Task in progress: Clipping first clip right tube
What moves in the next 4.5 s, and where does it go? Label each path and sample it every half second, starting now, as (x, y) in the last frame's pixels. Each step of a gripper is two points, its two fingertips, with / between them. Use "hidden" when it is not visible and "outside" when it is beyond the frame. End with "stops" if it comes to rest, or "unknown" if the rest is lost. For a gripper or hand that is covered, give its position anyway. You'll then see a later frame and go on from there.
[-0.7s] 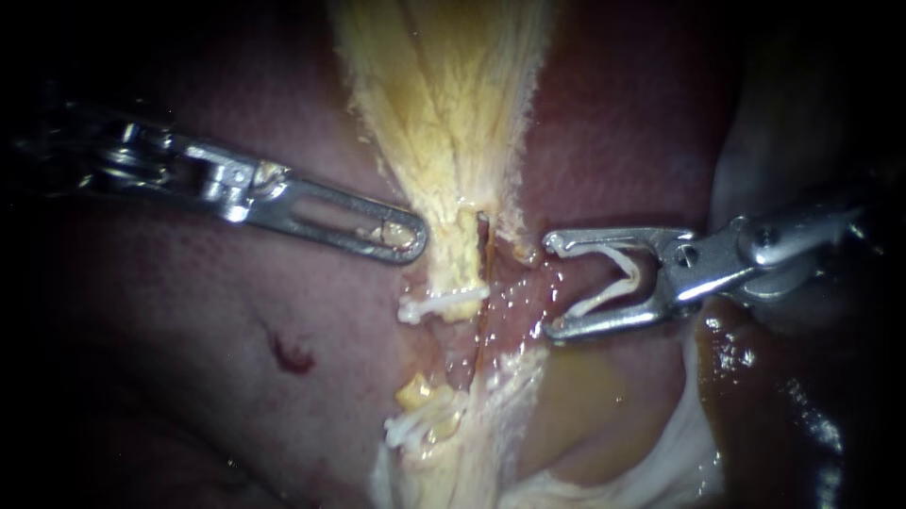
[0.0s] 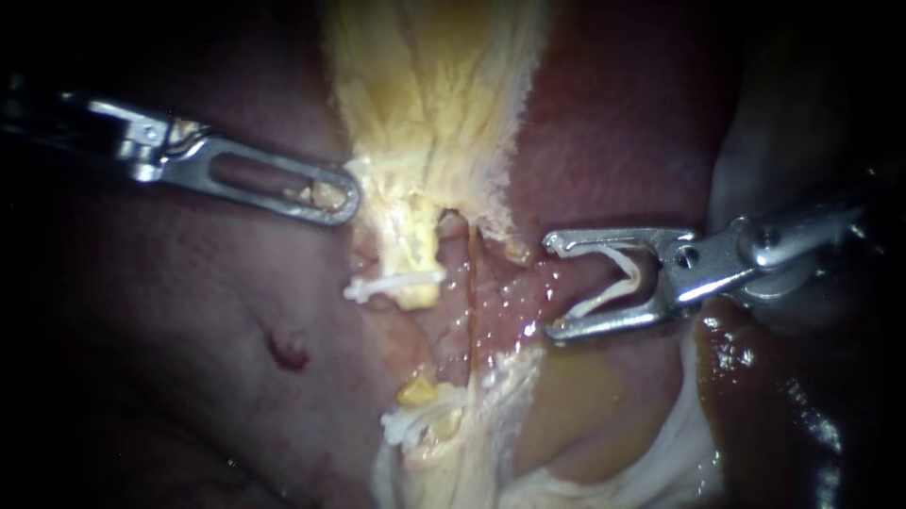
white V-shaped surgical clip: (600, 283) (573, 300) (539, 317) (495, 335) (490, 353) (484, 370) (482, 379) (483, 382) (479, 385) (476, 387)
right gripper: (546, 242)/(548, 334) (522, 260)/(521, 350) (492, 281)/(490, 367) (454, 305)/(450, 385) (443, 325)/(443, 403) (431, 345)/(436, 421) (426, 357)/(435, 429) (426, 363)/(439, 430) (425, 378)/(432, 420) (423, 393)/(426, 410)

